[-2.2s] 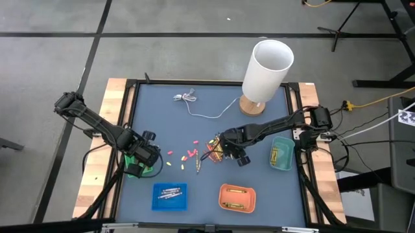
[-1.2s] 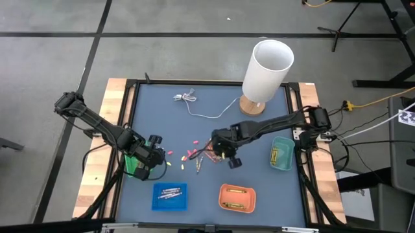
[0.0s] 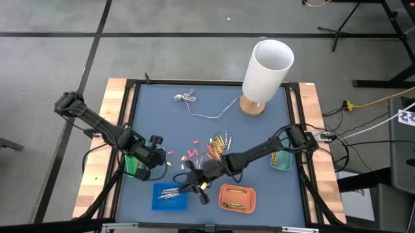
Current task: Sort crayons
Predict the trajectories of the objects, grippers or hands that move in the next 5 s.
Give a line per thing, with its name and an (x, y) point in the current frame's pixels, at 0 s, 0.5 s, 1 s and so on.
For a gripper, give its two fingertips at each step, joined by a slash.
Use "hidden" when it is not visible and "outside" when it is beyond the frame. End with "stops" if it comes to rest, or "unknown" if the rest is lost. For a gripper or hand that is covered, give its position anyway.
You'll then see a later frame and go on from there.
robot's left gripper: (161, 162)/(160, 164) (162, 163)/(161, 165) (176, 163)/(175, 166) (191, 157)/(190, 159) (196, 154)/(197, 156) (196, 153)/(197, 155) (198, 157)/(199, 158) stops
robot's right gripper: (179, 193)/(179, 191) (180, 195)/(178, 188) (192, 190)/(190, 184) (218, 178)/(216, 171) (239, 161)/(238, 155) (242, 157)/(241, 151) (241, 158)/(241, 152) (247, 156)/(247, 150) (250, 152)/(249, 146) stops

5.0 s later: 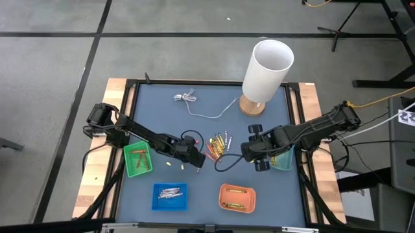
robot's left gripper: (195, 158)/(199, 160) (198, 159)/(202, 161) (197, 159)/(201, 160) (197, 158)/(199, 159) (197, 158)/(199, 159) (199, 157)/(202, 158) (200, 157)/(202, 157) (200, 156)/(202, 157) (200, 155)/(203, 156) (201, 151)/(204, 152) (200, 152)/(202, 152)

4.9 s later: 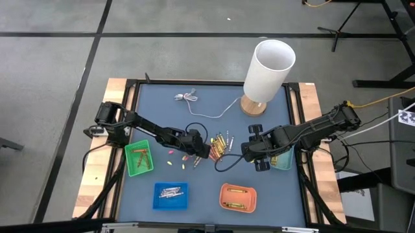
yellow crayon: (198, 159) (198, 157) (198, 156) hidden (222, 151) (219, 159) (214, 173) (208, 187) (205, 188) stops
robot's left gripper: (200, 152)/(203, 152) (201, 151)/(202, 151) (201, 150)/(201, 150) (206, 146)/(206, 146) (223, 143)/(223, 143) (223, 154)/(223, 155) (222, 160)/(222, 160) (221, 162)/(221, 162) (213, 172)/(211, 175) (211, 176)/(208, 180) (207, 179)/(204, 183)
robot's right gripper: (251, 152)/(250, 146) (251, 152)/(250, 146) (255, 150)/(254, 144) (257, 149)/(257, 143) (238, 156)/(238, 150) (220, 156)/(220, 151) (213, 172)/(211, 166) (214, 172)/(212, 166) (215, 172)/(214, 166) (221, 168)/(219, 162) (222, 168)/(220, 162)

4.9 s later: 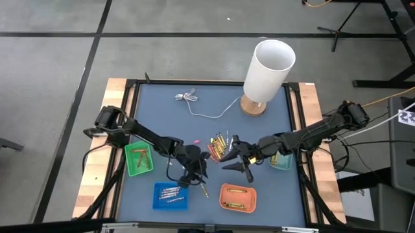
robot's left gripper: (208, 180)/(205, 183) (205, 180)/(202, 183) (210, 178)/(207, 181) (213, 190)/(210, 192) (206, 185)/(203, 187) (207, 184)/(204, 185) (208, 183)/(205, 184) (206, 184)/(204, 185) (205, 184)/(203, 185) (205, 184)/(204, 184) (205, 183)/(205, 183)
robot's right gripper: (222, 168)/(220, 162) (222, 168)/(220, 162) (222, 168)/(220, 162) (222, 168)/(221, 162) (222, 168)/(221, 162) (222, 168)/(221, 162) (223, 170)/(221, 164) (223, 170)/(221, 164) (223, 170)/(221, 164) (223, 170)/(221, 164) (232, 166)/(230, 159)

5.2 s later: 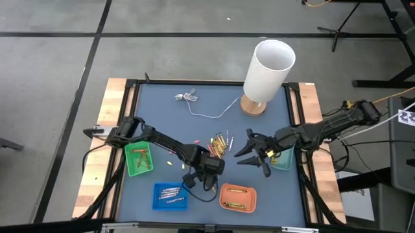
yellow crayon: (211, 184) (216, 184) (246, 174) (258, 165) (271, 157) (273, 153) (273, 153) (274, 153) (276, 147) (276, 145) (276, 141)
robot's left gripper: (207, 180)/(207, 180) (210, 176)/(210, 176) (242, 169)/(242, 169) (265, 165)/(265, 165) (269, 156)/(269, 156) (271, 151)/(271, 151) (270, 155)/(270, 155) (272, 155)/(272, 155) (273, 151)/(273, 151) (273, 149)/(273, 149) (273, 144)/(273, 145)
robot's right gripper: (237, 163)/(235, 157) (244, 158)/(242, 152) (246, 146)/(245, 140) (253, 135)/(252, 129) (253, 136)/(252, 129) (254, 137)/(254, 130) (273, 139)/(272, 134) (282, 154)/(279, 150) (277, 149)/(275, 144) (270, 150)/(269, 145) (268, 146)/(268, 142)

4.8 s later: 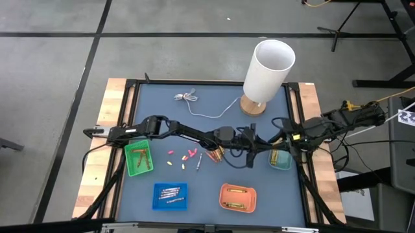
yellow crayon: (276, 142) (277, 138) (278, 140) (278, 146) (277, 155) (277, 159) stops
robot's left gripper: (273, 147)/(273, 147) (273, 143)/(273, 144) (273, 143)/(273, 144) (270, 146)/(271, 149) (269, 146)/(270, 150) (264, 145)/(264, 149) (225, 142)/(225, 146) (198, 151)/(199, 155) (198, 157)/(200, 160) (201, 160)/(203, 163) (200, 162)/(202, 165)
robot's right gripper: (269, 148)/(268, 143) (268, 144)/(268, 143) (269, 144)/(269, 143) (280, 146)/(280, 146) (281, 148)/(283, 145) (278, 148)/(280, 145) (270, 144)/(271, 142) (256, 145)/(258, 142) (246, 148)/(249, 145) (241, 151)/(243, 148) (239, 151)/(241, 148)

